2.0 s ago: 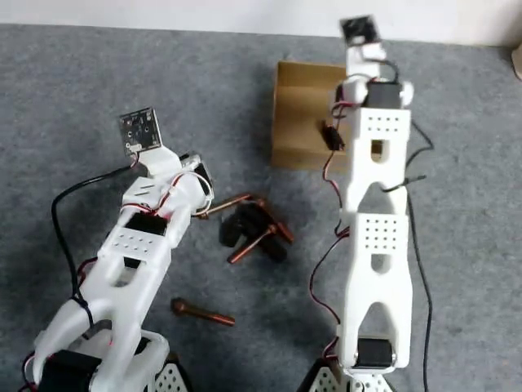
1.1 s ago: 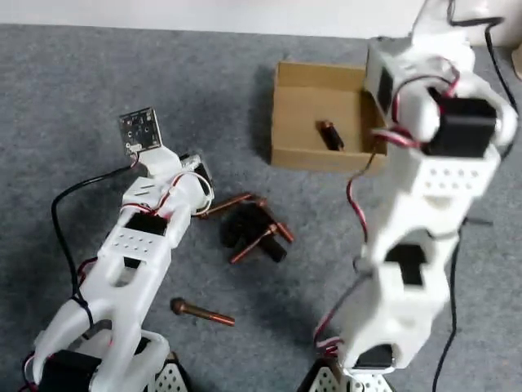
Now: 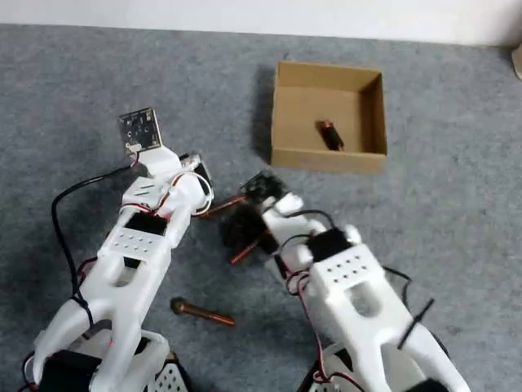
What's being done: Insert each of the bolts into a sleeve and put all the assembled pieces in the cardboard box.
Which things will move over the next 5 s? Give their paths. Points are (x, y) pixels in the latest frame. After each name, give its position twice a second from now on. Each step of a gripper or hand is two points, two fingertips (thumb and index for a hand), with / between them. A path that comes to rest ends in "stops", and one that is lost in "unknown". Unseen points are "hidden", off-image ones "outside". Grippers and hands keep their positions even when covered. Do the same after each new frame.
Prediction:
black sleeve: (272, 247) hidden hidden hidden hidden hidden hidden hidden (291, 229) (294, 225) (300, 225)
left gripper: (188, 186)/(195, 185) (188, 186)/(195, 185) (188, 186)/(195, 185) (188, 186)/(195, 184) (188, 186)/(194, 184) (187, 185)/(194, 184) (188, 186)/(195, 184) (189, 184)/(196, 182) (207, 186)/(213, 186) (221, 189)/(228, 189) (203, 181)/(209, 178)
right gripper: (292, 249)/(269, 264) (272, 252)/(250, 274) (271, 250)/(248, 274) (271, 248)/(249, 271) (271, 247)/(251, 268) (271, 246)/(254, 264) (278, 244)/(264, 254) (286, 239)/(272, 246) (296, 228)/(282, 234) (303, 223)/(286, 229) (308, 224)/(292, 230)

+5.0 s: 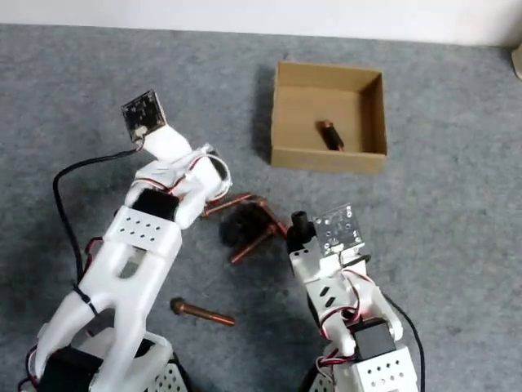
left gripper: (203, 181)/(209, 178) (197, 187)/(201, 182) (192, 178)/(198, 169) (188, 169)/(195, 156) (193, 185)/(209, 165) (204, 203)/(225, 178) (208, 207)/(229, 181) (212, 209)/(230, 187) (217, 213)/(231, 197) (218, 209)/(229, 197) (217, 202)/(225, 191)

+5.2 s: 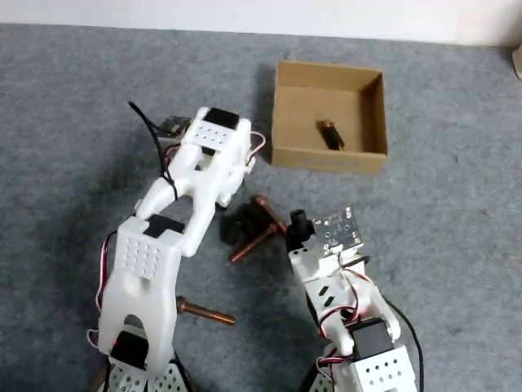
copper bolt: hidden hidden hidden (217, 167) (217, 168) (216, 169) (219, 170) (222, 164) (228, 135) (248, 105) (250, 65)
left gripper: (217, 198)/(223, 189) (220, 179)/(227, 169) (222, 181)/(227, 171) (207, 175)/(210, 164) (204, 174)/(208, 164) (201, 174)/(205, 163) (201, 172)/(207, 162) (205, 161)/(212, 154) (220, 119)/(232, 117) (241, 87)/(252, 86) (237, 32)/(257, 35)

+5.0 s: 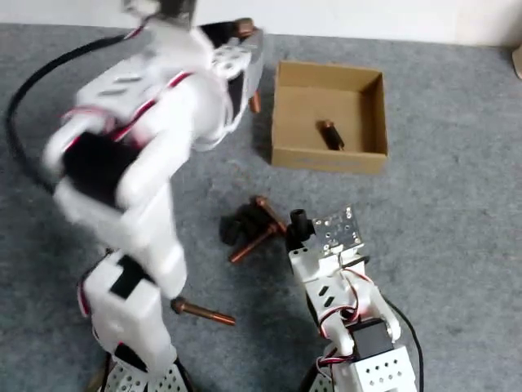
copper bolt: (250, 65) (175, 145) (204, 153) (233, 162) (263, 171) (264, 179) (270, 188) (280, 198) (291, 206) (308, 207) (338, 131)
black sleeve: (299, 224) (299, 224) (289, 221) (279, 218) (268, 215) (270, 213) (275, 209) (282, 208) (290, 208) (309, 209) (338, 131)
left gripper: (237, 32)/(257, 35) (156, 106)/(183, 115) (187, 119)/(211, 127) (219, 131)/(240, 138) (250, 144)/(268, 149) (253, 152)/(271, 158) (261, 164)/(279, 170) (265, 172)/(281, 177) (268, 176)/(278, 180) (201, 154)/(209, 155) (194, 181)/(201, 181)
right gripper: (308, 222)/(291, 229) (308, 222)/(291, 229) (297, 217)/(281, 224) (286, 212)/(271, 219) (275, 207)/(260, 215) (277, 206)/(262, 214) (282, 203)/(267, 210) (289, 201)/(275, 207) (297, 200)/(282, 206) (316, 203)/(300, 207) (347, 127)/(330, 131)

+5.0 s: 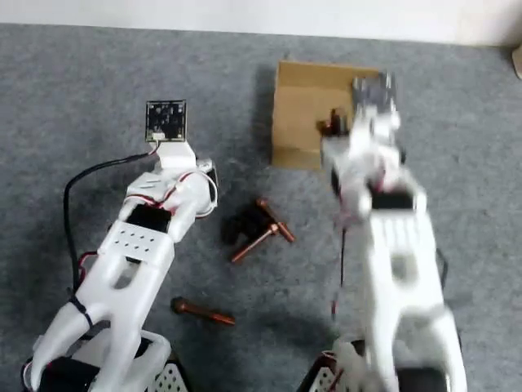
copper bolt: (338, 131) (354, 122) hidden hidden hidden hidden (367, 129) stops
black sleeve: (338, 131) hidden hidden hidden hidden hidden (368, 127) stops
left gripper: (194, 181)/(201, 181) (194, 181)/(201, 181) (194, 181)/(201, 181) (194, 181)/(201, 181) (189, 179)/(197, 179) (177, 174)/(184, 173) (166, 170)/(173, 168) (156, 163)/(163, 162) stops
right gripper: (347, 127)/(330, 131) (364, 119)/(347, 120) (371, 121)/(352, 121) (371, 114)/(342, 114) (376, 101)/(331, 99) (350, 138)/(302, 139) (277, 202)/(234, 211) (248, 224)/(201, 237) (252, 229)/(215, 242) (255, 219)/(218, 227) (253, 217)/(217, 228)
hand on the right: outside (438, 388)/(459, 355) (444, 389)/(447, 371) (448, 390)/(438, 383) outside outside outside outside outside outside outside

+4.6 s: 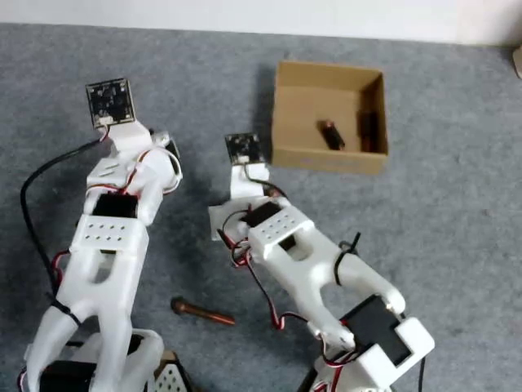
black sleeve: hidden hidden hidden hidden hidden (306, 190) (339, 210) (340, 215) (338, 216) (338, 213) (339, 210)
left gripper: (156, 162)/(163, 160) (156, 162)/(163, 160) (156, 162)/(163, 160) (156, 162)/(163, 160) (164, 161)/(171, 160) (183, 167)/(190, 166) (204, 178)/(211, 178) (216, 189)/(223, 190) (228, 200)/(234, 203) (191, 215)/(200, 216) (233, 253)/(244, 258)
right gripper: (255, 217)/(219, 225) (252, 216)/(216, 229) (248, 216)/(223, 227) (245, 215)/(229, 225) (265, 203)/(250, 210) (315, 192)/(299, 196) (348, 214)/(330, 215) (349, 219)/(331, 220) (347, 220)/(329, 220) (347, 216)/(329, 217) (348, 213)/(330, 214)

